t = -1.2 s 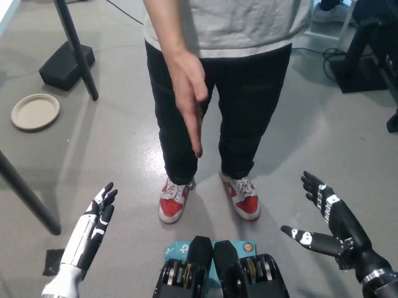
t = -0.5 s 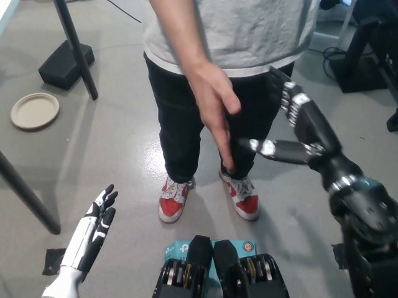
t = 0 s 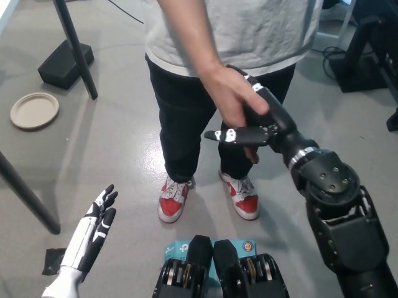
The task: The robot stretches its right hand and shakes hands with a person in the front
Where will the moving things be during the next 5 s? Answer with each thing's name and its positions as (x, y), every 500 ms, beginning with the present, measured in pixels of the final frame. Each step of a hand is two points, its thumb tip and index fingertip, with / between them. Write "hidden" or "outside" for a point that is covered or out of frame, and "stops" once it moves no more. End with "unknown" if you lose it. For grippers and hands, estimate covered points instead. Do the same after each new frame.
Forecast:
left white and black robot hand: (114, 209)/(113, 185) (114, 208)/(113, 185) (115, 208)/(113, 184) (115, 208)/(114, 185) (116, 207)/(115, 184) (116, 205)/(116, 181) (117, 203)/(117, 179) (117, 202)/(117, 179) (118, 200)/(118, 177) (118, 197)/(118, 173) (117, 197)/(118, 173)
right black robot hand: (205, 135)/(226, 66) (198, 122)/(215, 67) (213, 84)/(221, 46) (237, 55)/(251, 3) (225, 82)/(234, 39) (211, 82)/(221, 32) (202, 74)/(219, 12) (209, 74)/(233, 9) (198, 106)/(210, 50) (207, 129)/(224, 68) (252, 154)/(273, 82)
human hand: (265, 111)/(256, 162) (271, 106)/(253, 138) (281, 95)/(261, 126) (329, 82)/(300, 116) (297, 88)/(276, 121) (287, 81)/(268, 112) (294, 72)/(275, 106) (313, 75)/(292, 116) (266, 84)/(263, 115) (267, 84)/(263, 122) (245, 64)/(242, 135)

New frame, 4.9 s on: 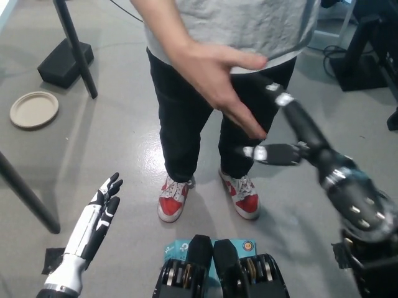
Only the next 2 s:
left white and black robot hand: (118, 197)/(118, 173) (117, 198)/(117, 175) (116, 204)/(116, 181) stops
right black robot hand: (236, 150)/(254, 76) (296, 175)/(327, 112) (287, 216)/(317, 164) (282, 223)/(312, 169) (280, 227)/(307, 171)
human hand: (266, 61)/(264, 137) (169, 64)/(160, 116) (101, 41)/(101, 63) outside outside

